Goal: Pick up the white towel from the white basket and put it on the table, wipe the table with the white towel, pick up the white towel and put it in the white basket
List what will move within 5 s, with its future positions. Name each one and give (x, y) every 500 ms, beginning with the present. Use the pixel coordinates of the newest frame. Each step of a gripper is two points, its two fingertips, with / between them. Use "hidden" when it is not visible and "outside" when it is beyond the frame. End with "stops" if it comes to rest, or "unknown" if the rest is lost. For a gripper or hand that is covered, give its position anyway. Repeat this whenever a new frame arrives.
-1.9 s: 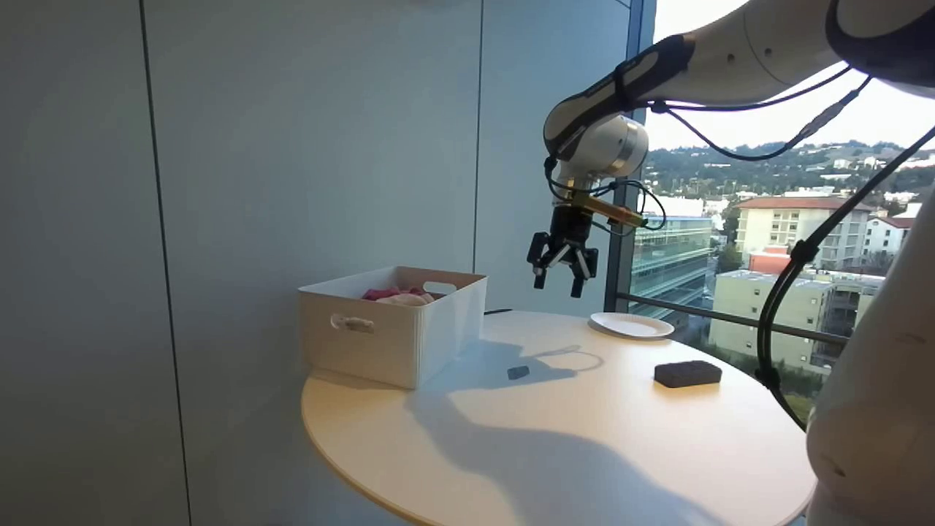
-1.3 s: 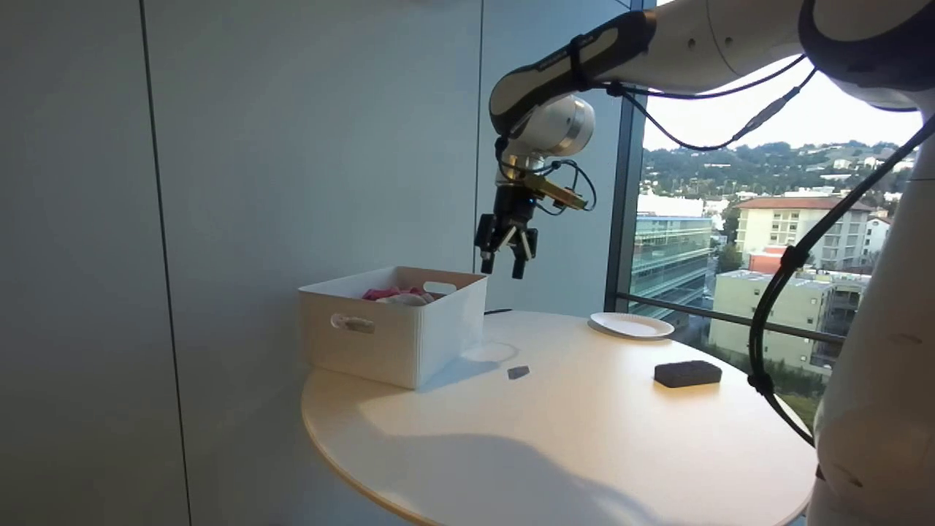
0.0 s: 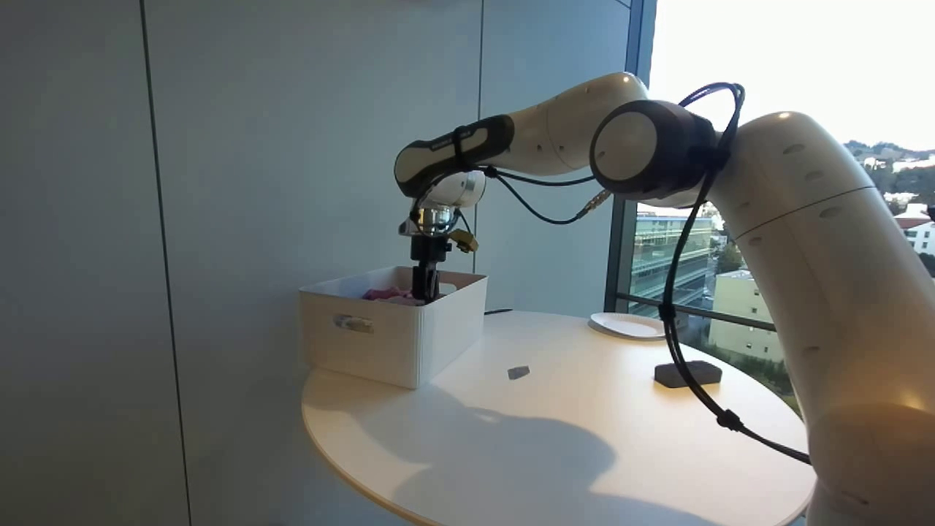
white towel: (394, 314) (393, 317) (392, 320) (392, 320) (392, 320) (390, 327) (388, 328) (384, 326) (380, 324) (369, 273) (409, 202)
gripper: (430, 315)/(423, 318) (425, 321)/(423, 319) (411, 309)/(410, 308) (394, 260)/(393, 259) (413, 309)/(412, 307) (411, 341)/(415, 341) (398, 354)/(403, 361) (400, 352)/(401, 353) (386, 326)/(386, 328) (375, 243)/(375, 246) (419, 168)/(417, 171)

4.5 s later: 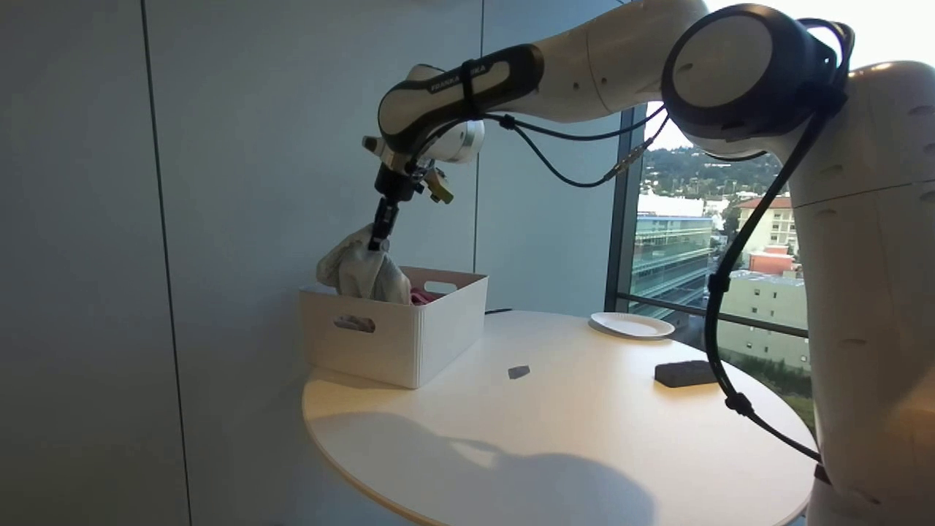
white towel: (367, 278) (406, 206) (462, 243) (518, 287) (557, 326) (548, 350) (546, 355) (544, 361) (545, 365) (548, 367) (548, 376)
gripper: (374, 248)/(374, 251) (414, 174)/(413, 176) (497, 132)/(494, 135) (547, 213)/(545, 215) (560, 301)/(557, 303) (539, 321)/(537, 322) (545, 333)/(542, 334) (539, 343)/(537, 342) (545, 347)/(544, 346) (548, 342)/(546, 344) (547, 321)/(544, 324)

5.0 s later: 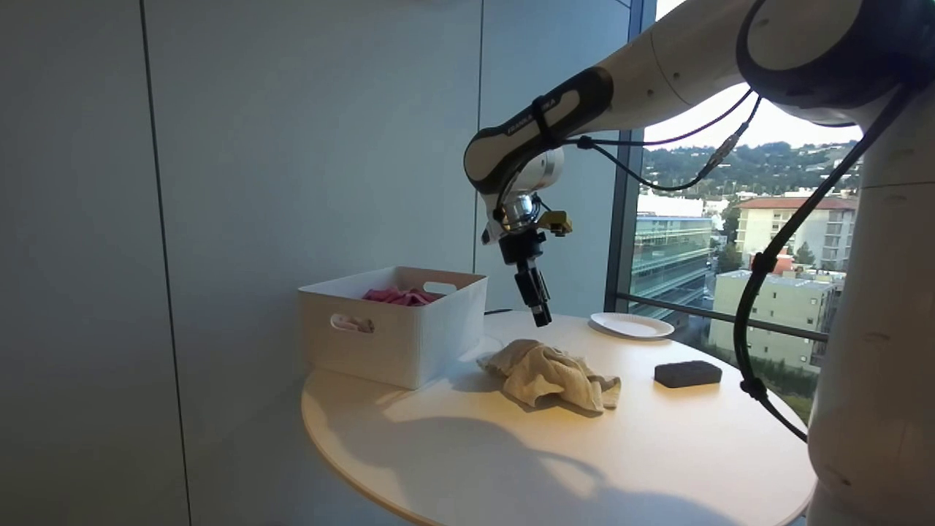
white towel: (548, 376) (548, 376) (551, 378) (554, 381) (549, 378) (543, 367) (546, 352) (542, 361) (539, 371) stops
gripper: (547, 321)/(544, 324) (546, 326)/(541, 330) (546, 358)/(539, 364) (553, 389)/(550, 393) (544, 392)/(544, 394) (536, 383)/(535, 385) (540, 358)/(538, 360) (527, 374)/(526, 376) (533, 394)/(533, 396) (531, 386)/(531, 388) (526, 364)/(524, 365)

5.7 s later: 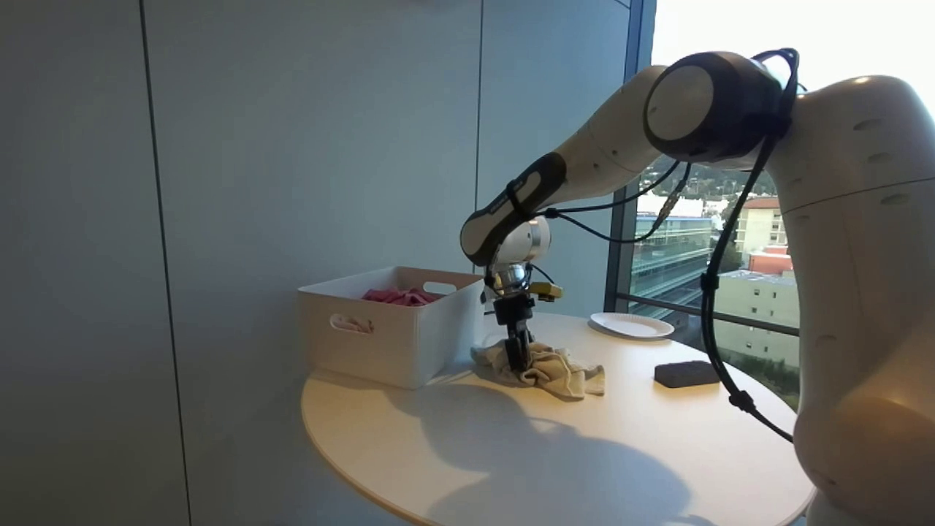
white towel: (538, 368) (538, 370) (538, 372) (533, 370) (519, 347) (499, 297) (481, 272) (466, 285) (451, 298) stops
gripper: (533, 383)/(532, 383) (551, 398)/(551, 399) (526, 387)/(525, 388) (525, 386)/(523, 387) (505, 362)/(504, 364) (494, 294)/(493, 296) (453, 230)/(452, 232) (435, 247)/(433, 249) (444, 298)/(435, 310) (426, 232)/(405, 258) (499, 226)/(470, 248)

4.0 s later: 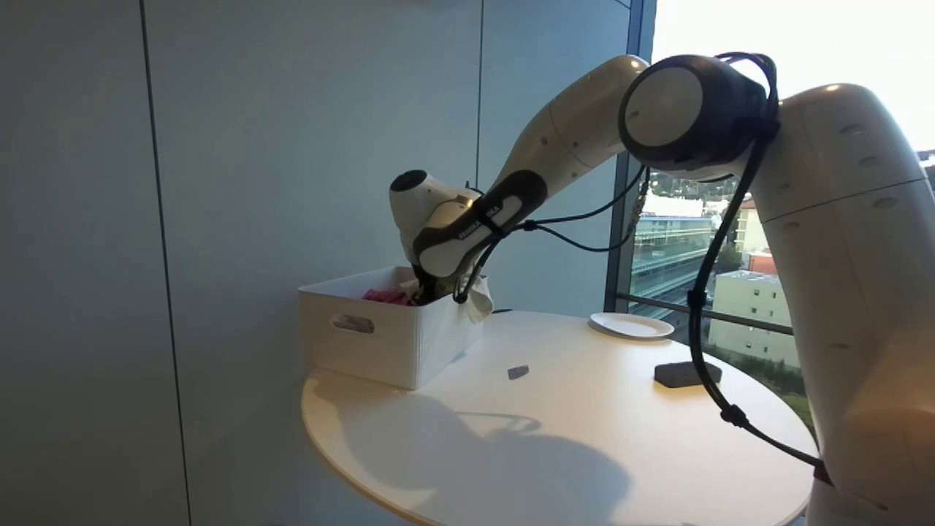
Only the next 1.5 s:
gripper: (444, 298)/(435, 310) (426, 232)/(405, 258) (499, 226)/(470, 248) (562, 257)/(531, 274)

